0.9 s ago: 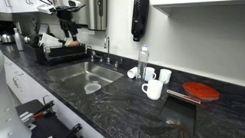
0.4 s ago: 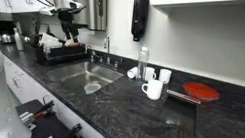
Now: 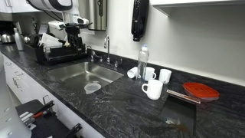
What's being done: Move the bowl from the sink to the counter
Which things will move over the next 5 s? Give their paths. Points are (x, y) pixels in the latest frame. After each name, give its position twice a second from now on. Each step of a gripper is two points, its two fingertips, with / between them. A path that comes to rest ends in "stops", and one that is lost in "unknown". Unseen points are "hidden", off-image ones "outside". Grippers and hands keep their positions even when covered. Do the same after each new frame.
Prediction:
translucent plastic bowl: (93, 89) (93, 89) (93, 89) (93, 89) (93, 89) (93, 89) (93, 89) (93, 89) (93, 88) (92, 83) (94, 75)
gripper: (80, 53)/(73, 50) (82, 63)/(77, 60) (83, 64)/(77, 60) (87, 75)/(81, 71) (89, 83)/(82, 78) (90, 87)/(83, 83) (90, 89)/(84, 85) (89, 89)/(87, 87) (90, 87)/(89, 87) (87, 83)/(86, 83) (88, 71)/(88, 71)

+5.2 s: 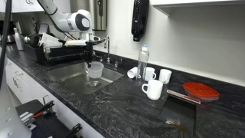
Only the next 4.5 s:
translucent plastic bowl: (95, 70) (99, 70) (96, 76) (93, 82) (90, 87) (92, 88) (94, 89) stops
gripper: (89, 67)/(89, 67) (95, 67)/(94, 67) (90, 74)/(90, 74) (87, 81)/(87, 81) (91, 80)/(91, 80) (93, 82)/(93, 81) (95, 83)/(95, 83) (97, 82)/(97, 80) (96, 71)/(96, 67) unknown

